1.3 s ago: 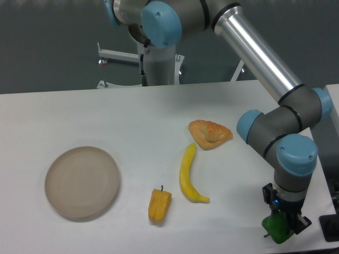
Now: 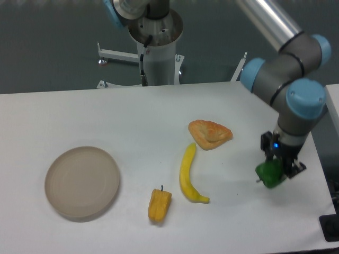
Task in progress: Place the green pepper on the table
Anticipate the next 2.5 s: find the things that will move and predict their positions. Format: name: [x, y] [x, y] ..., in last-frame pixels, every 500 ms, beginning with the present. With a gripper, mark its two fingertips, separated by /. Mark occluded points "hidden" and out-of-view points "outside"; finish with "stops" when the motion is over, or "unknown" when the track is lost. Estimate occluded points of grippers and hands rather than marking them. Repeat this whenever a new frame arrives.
green pepper: [271, 174] [256, 160] [250, 155] [251, 158] [253, 159] [254, 160]
robot gripper: [268, 162]/[285, 176] [253, 148]/[269, 161] [247, 143]/[263, 155] [248, 144]/[267, 158] [250, 144]/[273, 163] [251, 144]/[276, 165]

